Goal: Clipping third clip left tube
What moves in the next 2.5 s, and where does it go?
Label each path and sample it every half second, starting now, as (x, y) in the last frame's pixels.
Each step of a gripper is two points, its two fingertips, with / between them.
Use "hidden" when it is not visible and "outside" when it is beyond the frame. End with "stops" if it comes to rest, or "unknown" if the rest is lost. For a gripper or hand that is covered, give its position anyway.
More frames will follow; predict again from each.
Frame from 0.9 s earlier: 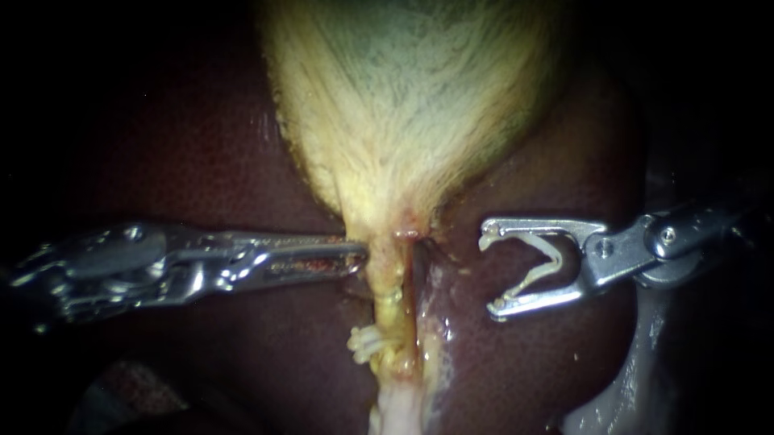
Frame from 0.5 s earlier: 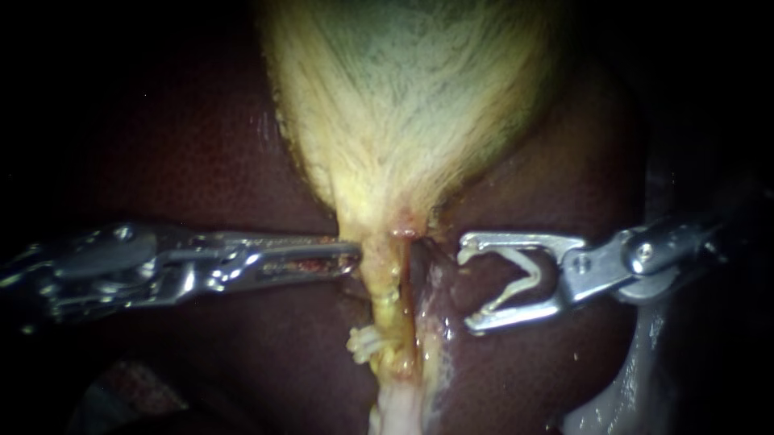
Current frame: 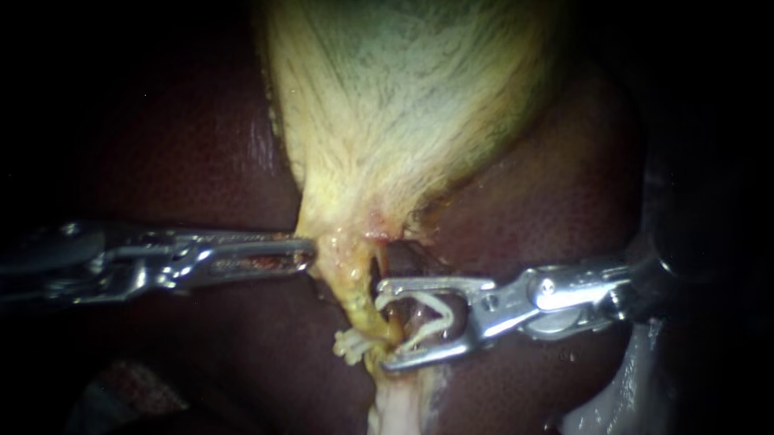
white surgical clip: (416, 321) (403, 309) (376, 344) (358, 341) (360, 321) (357, 302)
left gripper: (314, 247)/(311, 262) (317, 253)/(313, 268) (327, 254)/(323, 271) (331, 254)/(328, 269) stops
right gripper: (379, 285)/(386, 367) (370, 272)/(374, 347) (342, 314)/(351, 387) (322, 314)/(331, 384) (324, 288)/(330, 360) (317, 292)/(319, 317)

